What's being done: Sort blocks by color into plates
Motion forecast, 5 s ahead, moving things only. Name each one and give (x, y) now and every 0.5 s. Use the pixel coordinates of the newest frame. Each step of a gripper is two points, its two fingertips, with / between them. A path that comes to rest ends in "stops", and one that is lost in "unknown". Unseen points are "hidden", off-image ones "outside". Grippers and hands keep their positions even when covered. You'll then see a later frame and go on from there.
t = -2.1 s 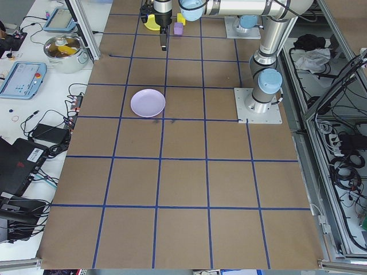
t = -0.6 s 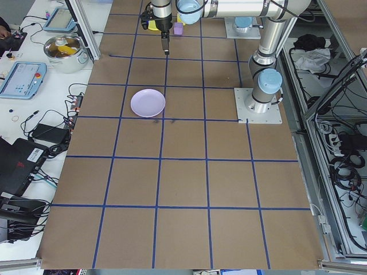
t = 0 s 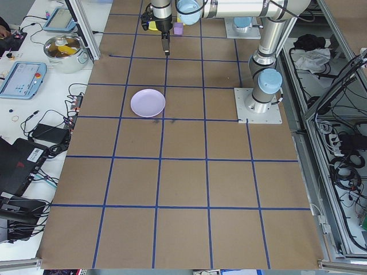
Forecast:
yellow block: (181, 19) (181, 19) (181, 19) (180, 17) (178, 11) hidden hidden hidden hidden hidden hidden
right gripper: (181, 20)/(181, 16) (181, 20)/(181, 16) (181, 20)/(181, 16) (180, 18)/(180, 15) (178, 12)/(178, 9) (166, 8)/(166, 5) (160, 11)/(160, 7) (157, 16)/(157, 12) (156, 17)/(156, 13) (161, 18)/(161, 14) (169, 24)/(169, 20)

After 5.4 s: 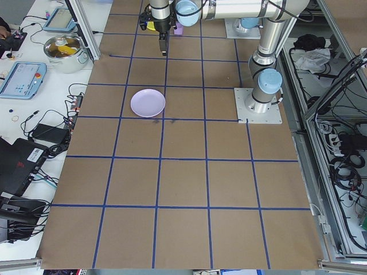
purple block: (178, 29) hidden hidden hidden hidden (173, 58) (177, 68) stops
left gripper: (164, 56)/(164, 52) (164, 56)/(164, 52) (163, 56)/(163, 52) (163, 56)/(163, 52) (163, 57)/(163, 53) (165, 56)/(165, 52) (168, 52)/(168, 49) (163, 56)/(163, 52) (159, 59)/(158, 55) (156, 62)/(154, 58) (160, 65)/(159, 61)
right gripper: (176, 29)/(177, 24) (177, 26)/(177, 22) (178, 23)/(178, 19) (178, 23)/(178, 19) (174, 43)/(173, 39) (173, 60)/(173, 55) (176, 70)/(179, 64) (175, 51)/(178, 46) (174, 32)/(176, 27) (168, 32)/(170, 27) outside

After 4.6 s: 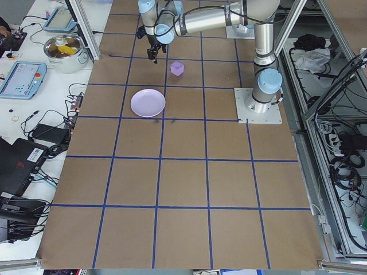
purple block: (177, 68) (177, 68) (177, 68) (177, 68) (176, 68) (174, 66) (171, 64) (161, 68) (151, 77) (151, 87) (150, 97)
left gripper: (155, 63)/(153, 59) (161, 66)/(160, 61) (167, 68)/(167, 64) (172, 70)/(173, 65) (172, 69)/(174, 65) (170, 67)/(173, 63) (168, 66)/(172, 61) (159, 69)/(162, 64) (150, 79)/(152, 74) (148, 90)/(151, 85) (147, 99)/(149, 93)

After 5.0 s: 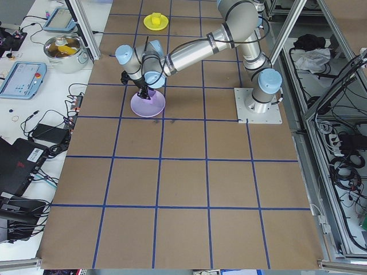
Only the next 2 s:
left gripper: (147, 100)/(150, 94) (147, 90)/(147, 84) (147, 79)/(145, 75) (151, 66)/(150, 61) (154, 54)/(154, 50)

